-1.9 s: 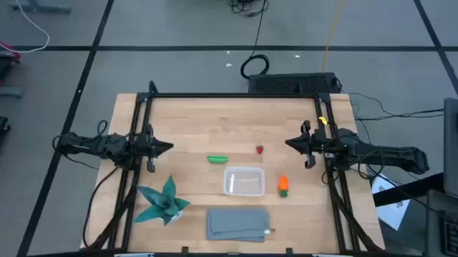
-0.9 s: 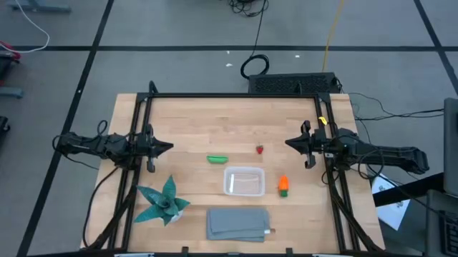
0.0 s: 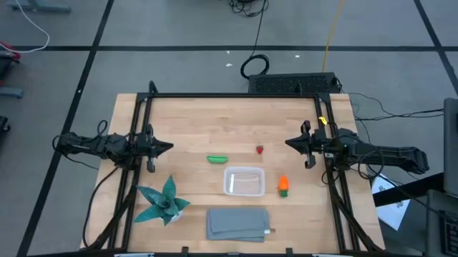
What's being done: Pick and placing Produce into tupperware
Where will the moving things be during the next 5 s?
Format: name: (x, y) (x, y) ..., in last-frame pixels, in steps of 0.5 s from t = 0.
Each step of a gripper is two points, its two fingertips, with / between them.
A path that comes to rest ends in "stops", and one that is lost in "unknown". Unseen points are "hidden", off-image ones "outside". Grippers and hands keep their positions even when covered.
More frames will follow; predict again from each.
robot's left gripper: (173, 145)/(173, 146) (173, 145)/(173, 146) (173, 145)/(173, 146) (173, 145)/(173, 146) (173, 145)/(173, 146) (173, 145)/(173, 146) (173, 145)/(173, 146) (173, 144)/(173, 145) (171, 141)/(171, 142) (172, 134)/(172, 135) (175, 133)/(175, 134)

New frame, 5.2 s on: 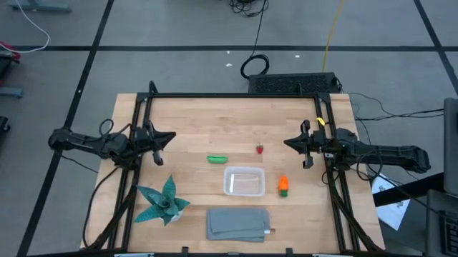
robot's left gripper: (176, 133)/(176, 134) (176, 132)/(176, 133) (176, 127)/(176, 127) (188, 126)/(189, 126) (201, 132)/(201, 133) (207, 133)/(207, 133) (207, 139)/(207, 139) (212, 143)/(212, 144) (215, 150)/(215, 150) (216, 147)/(215, 152) (218, 148)/(217, 159)

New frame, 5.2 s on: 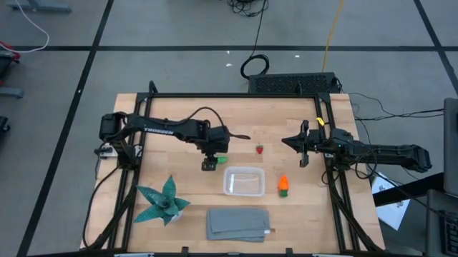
green toy cucumber: (218, 159) (218, 159) (218, 159) (218, 159) (218, 159) (218, 159) (218, 158) (219, 154) (224, 152) (230, 152) (234, 156)
robot's left gripper: (218, 150)/(217, 161) (217, 152)/(215, 164) (219, 153)/(217, 165) (218, 153)/(217, 164) (220, 154)/(218, 166) (220, 155)/(218, 166) (221, 157)/(220, 163) (222, 151)/(220, 157) (225, 147)/(224, 153) (235, 145)/(233, 152) (235, 155)/(233, 161)

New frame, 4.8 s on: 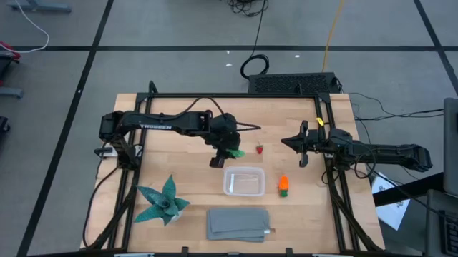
green toy cucumber: (234, 152) (233, 163) (242, 168) (247, 171) (242, 179) stops
robot's left gripper: (237, 152)/(235, 158) (237, 163)/(234, 170) (247, 166)/(244, 173) (250, 170)/(248, 176) (246, 177)/(244, 183) stops

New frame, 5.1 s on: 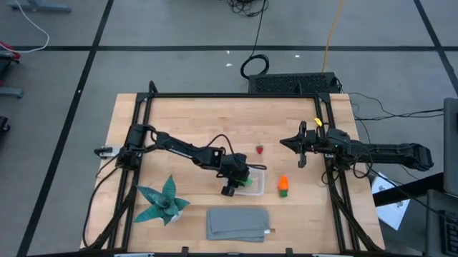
robot's left gripper: (247, 179)/(244, 185) (247, 180)/(244, 186) (247, 179)/(243, 188) (250, 176)/(246, 185) (244, 169)/(243, 171) (229, 150)/(229, 150) (215, 136)/(215, 136) (200, 141)/(200, 141) (190, 152)/(190, 152) (190, 150)/(190, 150) (190, 141)/(190, 141)

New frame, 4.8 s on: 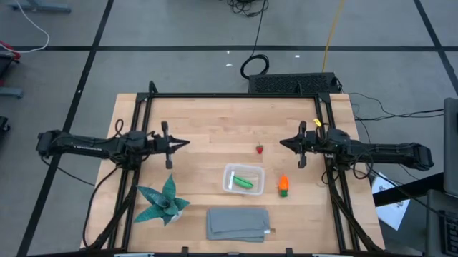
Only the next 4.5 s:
robot's right gripper: (280, 142)/(280, 142) (279, 150)/(279, 150) (279, 150)/(279, 150) (279, 155)/(279, 155) (279, 167)/(279, 167) (282, 176)/(282, 176) (285, 176)/(284, 174) (291, 185)/(283, 174) (291, 184)/(280, 174) (290, 186)/(279, 177)

